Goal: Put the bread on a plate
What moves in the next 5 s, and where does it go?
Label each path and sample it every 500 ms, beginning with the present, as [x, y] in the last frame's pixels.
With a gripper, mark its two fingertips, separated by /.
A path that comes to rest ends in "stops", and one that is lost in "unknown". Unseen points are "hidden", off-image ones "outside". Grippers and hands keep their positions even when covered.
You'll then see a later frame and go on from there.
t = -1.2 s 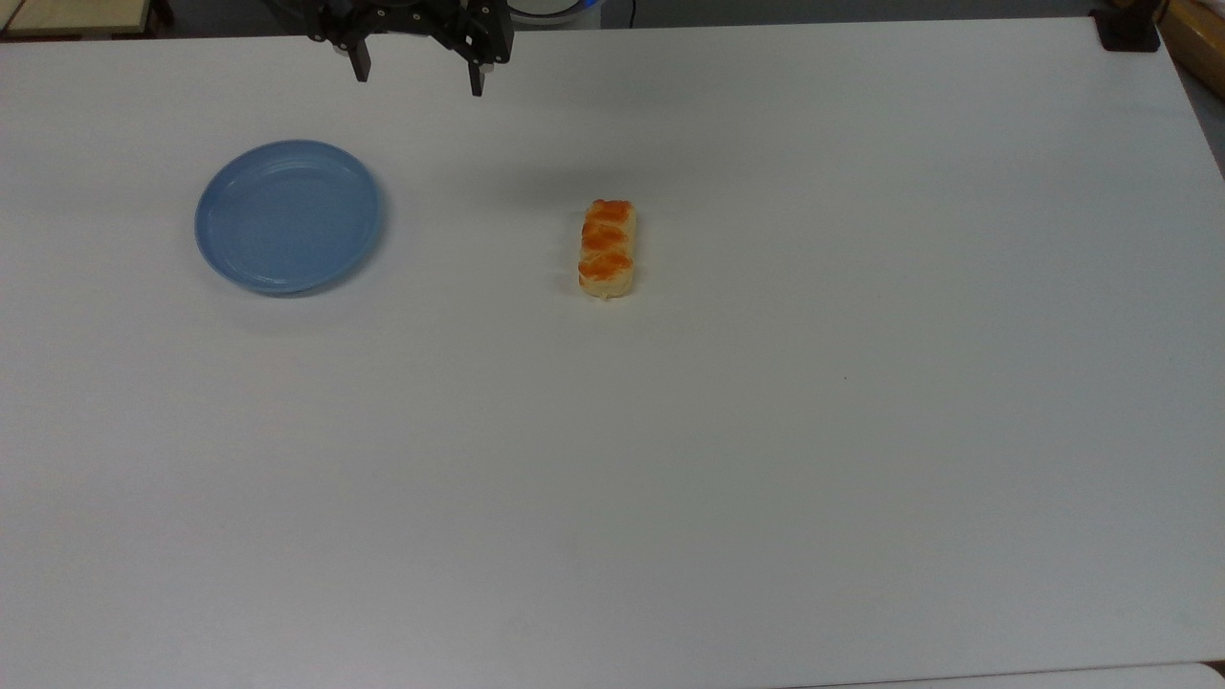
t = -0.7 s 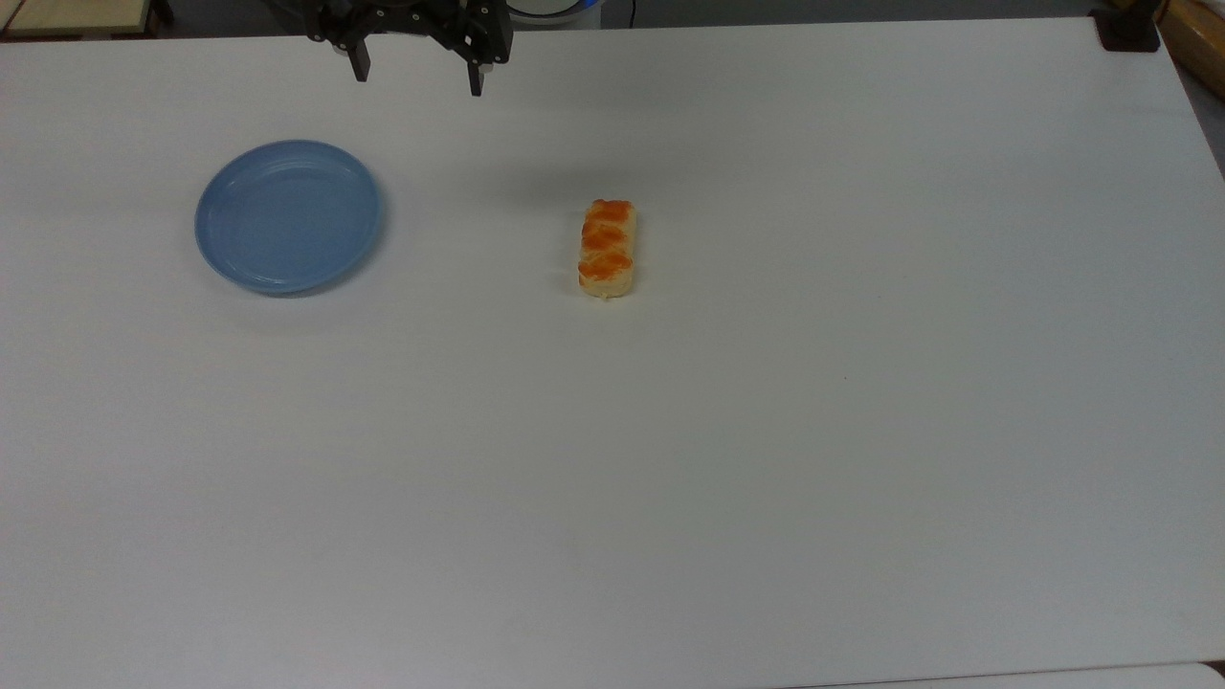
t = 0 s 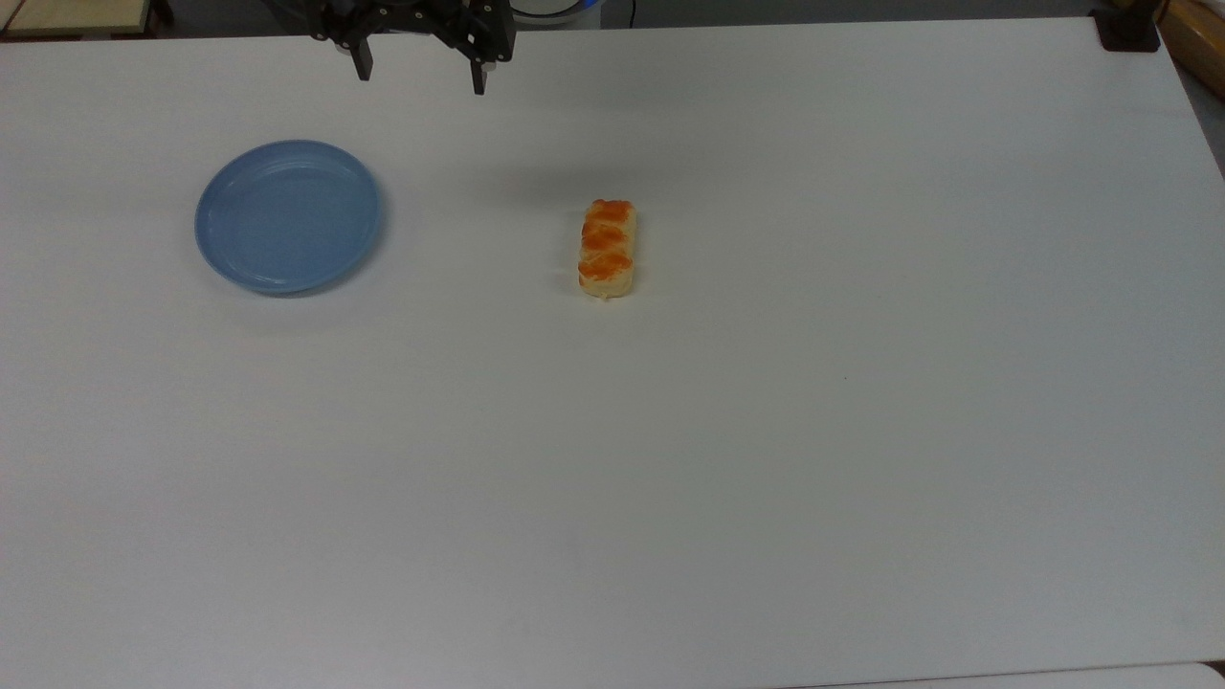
golden bread roll: [609, 249] [609, 249] [609, 249] [609, 249] [609, 249] [609, 249] [607, 249] [600, 238] [469, 185] [327, 151] [268, 173]
gripper: [371, 74]/[475, 87] [454, 102]/[553, 106] [533, 157]/[624, 160] [551, 217]/[633, 223] [567, 237]/[643, 243] [571, 239]/[634, 244] [592, 244]/[609, 246] [589, 236]/[603, 237] [475, 176]/[491, 179] [304, 137]/[321, 140] [247, 176]/[264, 179]

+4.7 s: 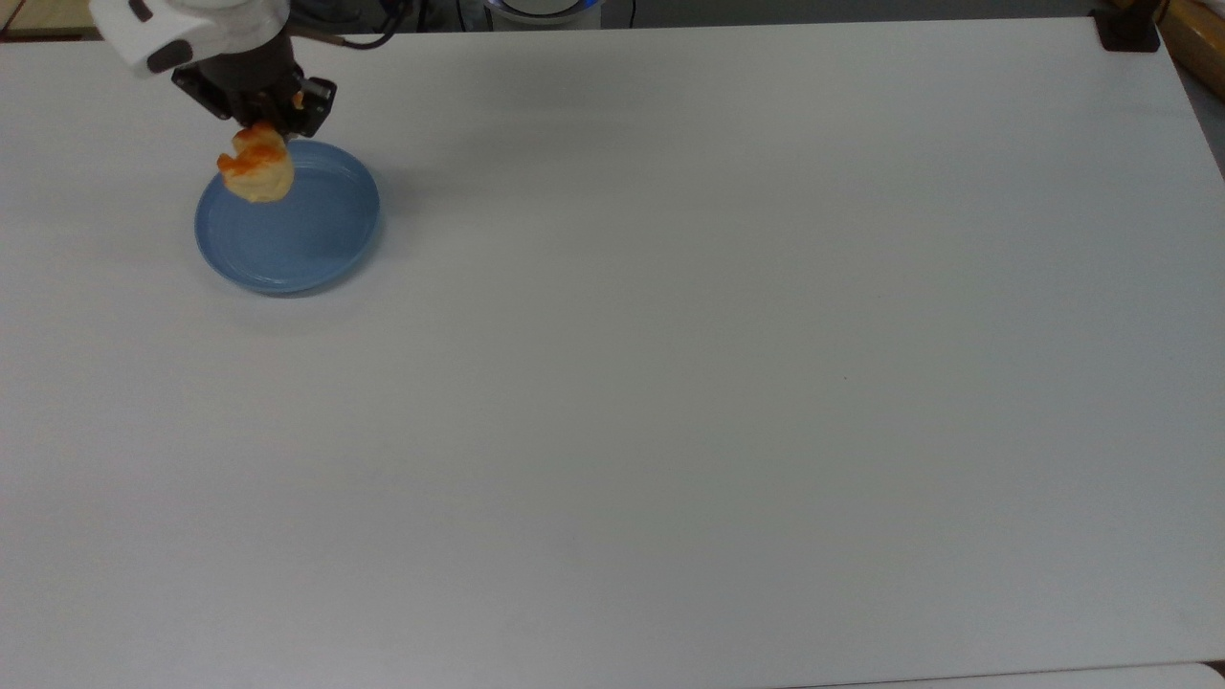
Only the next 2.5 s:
golden bread roll: [272, 147] [265, 193] [285, 221] [297, 235] stops
gripper: [268, 143]/[285, 146] [252, 190]/[269, 193] [259, 203]/[305, 212] [239, 194]/[323, 211] [237, 138]/[331, 159] [304, 87]/[408, 103]

